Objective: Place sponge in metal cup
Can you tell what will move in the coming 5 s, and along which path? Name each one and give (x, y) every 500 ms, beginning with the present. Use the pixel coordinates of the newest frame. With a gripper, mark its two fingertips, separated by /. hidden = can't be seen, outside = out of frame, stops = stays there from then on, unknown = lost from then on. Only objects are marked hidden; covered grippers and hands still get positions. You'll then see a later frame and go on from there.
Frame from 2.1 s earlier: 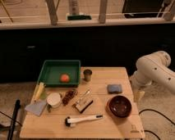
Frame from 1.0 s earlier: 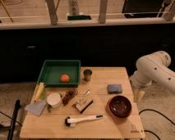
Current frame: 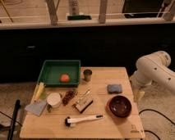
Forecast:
robot gripper: (137, 102)/(129, 80) (136, 101)/(128, 80) (135, 101)/(126, 80) (133, 101)/(125, 80) (132, 100)/(124, 80) (131, 100)/(122, 80) (129, 100)/(121, 80) (128, 100)/(119, 80) (127, 99)/(118, 80) (126, 98)/(117, 80) (126, 96)/(117, 78)

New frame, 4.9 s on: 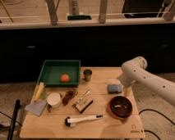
blue-grey sponge: (115, 89) (115, 89) (115, 89) (115, 89) (115, 89) (115, 89) (115, 89) (114, 89) (114, 89) (113, 88) (111, 87)
robot gripper: (126, 96)/(117, 78) (126, 94)/(116, 76) (124, 93)/(113, 76) (121, 93)/(110, 76) (119, 93)/(109, 76) (119, 94)/(109, 78) (119, 94)/(111, 80) (120, 94)/(114, 84) (119, 94)/(115, 85) (119, 93)/(114, 84) (117, 91)/(111, 83)

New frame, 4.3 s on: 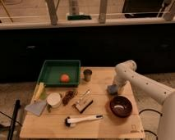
blue-grey sponge: (114, 89) (112, 88) (110, 87) (108, 85) (106, 84) (104, 83) (102, 82) (99, 81) (97, 80) (95, 78) (93, 77)
robot gripper: (119, 93)/(115, 85) (117, 92)/(112, 84) (115, 90)/(110, 83) (113, 89)/(108, 82) (111, 87)/(106, 80) (109, 86)/(103, 79) (107, 85)/(101, 78) (105, 83)/(99, 77) (103, 82)/(97, 76) (101, 80)/(95, 75) (99, 79)/(92, 74)

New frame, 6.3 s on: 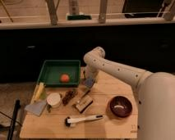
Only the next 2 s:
blue-grey sponge: (90, 82) (88, 78) (87, 76) (86, 74) (87, 73)
robot gripper: (95, 82)/(86, 79) (93, 78)/(84, 75) (92, 76)/(83, 73) (92, 74)/(83, 72) (92, 73)/(83, 71)

